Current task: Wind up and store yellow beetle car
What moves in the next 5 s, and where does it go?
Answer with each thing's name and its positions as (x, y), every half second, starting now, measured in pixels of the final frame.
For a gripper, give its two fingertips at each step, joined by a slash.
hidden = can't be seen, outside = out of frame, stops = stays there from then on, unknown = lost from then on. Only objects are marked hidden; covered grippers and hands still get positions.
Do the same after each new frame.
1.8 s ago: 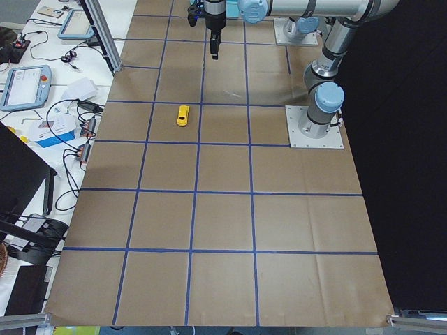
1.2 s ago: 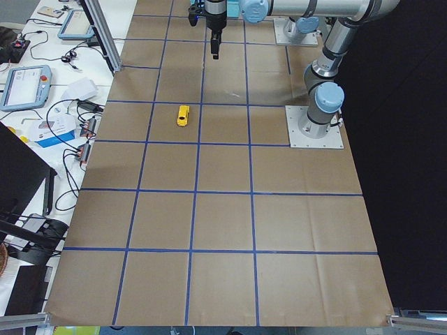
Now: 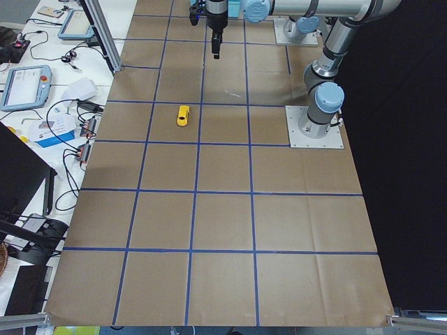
robot's left gripper: (217, 59)/(219, 45) (217, 59)/(219, 45) (217, 59)/(219, 45) (217, 59)/(220, 45) (217, 60)/(220, 46) (215, 62)/(217, 48) (198, 74)/(201, 59) (185, 86)/(193, 74) (192, 86)/(200, 74) (194, 82)/(203, 69) (198, 81)/(207, 69)

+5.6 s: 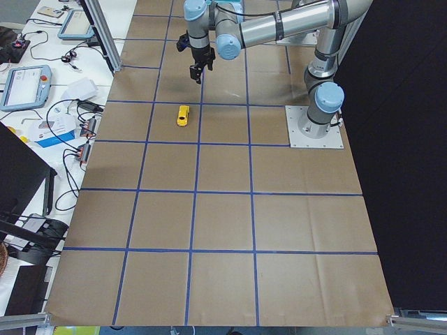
robot's left gripper: (200, 84)/(210, 71) (192, 84)/(209, 78) (183, 93)/(202, 91) (173, 98)/(192, 98) (175, 105)/(193, 106) (178, 110)/(195, 110) (175, 115)/(192, 115) (176, 116)/(193, 116) (177, 117)/(192, 117) stops

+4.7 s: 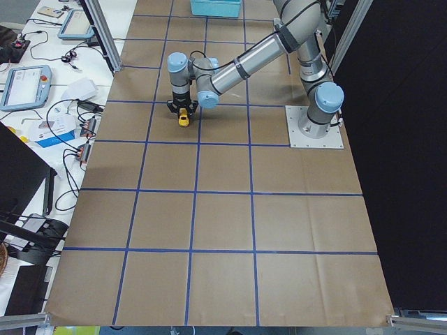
yellow beetle toy car: (184, 116) (184, 117) (183, 119) (183, 123) (183, 127) (183, 130) (183, 133) (183, 130) (184, 124) (185, 116) (186, 98)
robot's left gripper: (180, 118)/(189, 118) (180, 118)/(189, 118) (180, 121)/(189, 121) (180, 125)/(189, 125) (180, 128)/(189, 128) (180, 131)/(189, 131) (180, 135)/(189, 135) (180, 137)/(189, 137) (173, 135)/(191, 134) (172, 125)/(192, 124) (176, 103)/(196, 100)

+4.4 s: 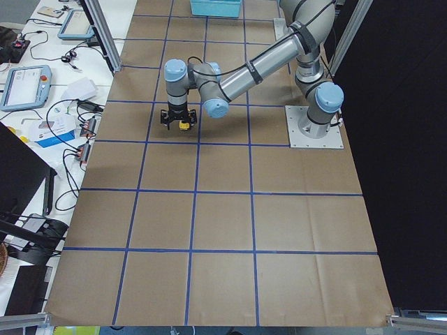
yellow beetle toy car: (184, 119) (185, 102) (186, 85) (187, 69) (187, 59) (187, 53) stops
robot's left gripper: (171, 128)/(191, 128) (176, 109)/(196, 107) (180, 83)/(197, 76) (200, 68)/(209, 54) (231, 59)/(233, 43) (242, 63)/(239, 50) (244, 63)/(241, 49) (236, 65)/(234, 52) (220, 66)/(220, 52) (221, 64)/(221, 51) (222, 63)/(223, 50)
robot's right gripper: outside outside outside outside outside outside outside outside (206, 2)/outside (197, 16)/(194, 9) (193, 26)/(182, 21)

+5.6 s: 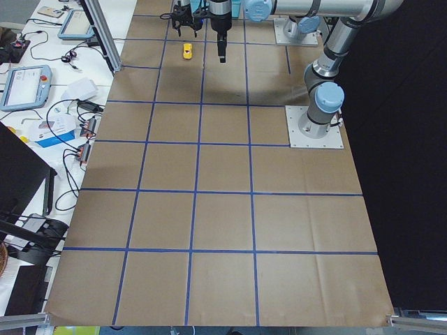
yellow beetle toy car: (187, 51) (187, 51) (187, 51) (187, 47) (185, 34) hidden hidden hidden hidden hidden hidden
robot's right gripper: (195, 37)/(180, 36) (196, 42)/(181, 44) (194, 47)/(180, 48) (193, 51)/(184, 52) (190, 45)/(182, 45) (187, 18)/(180, 15) outside outside outside outside outside

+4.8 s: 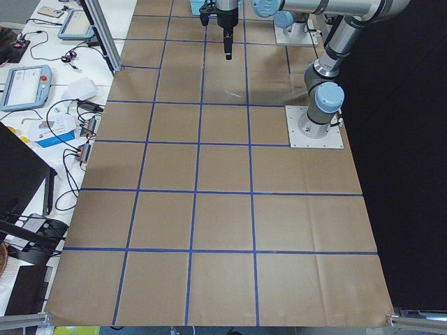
robot's right gripper: outside outside (219, 2)/outside (219, 1)/outside outside outside outside outside outside outside outside

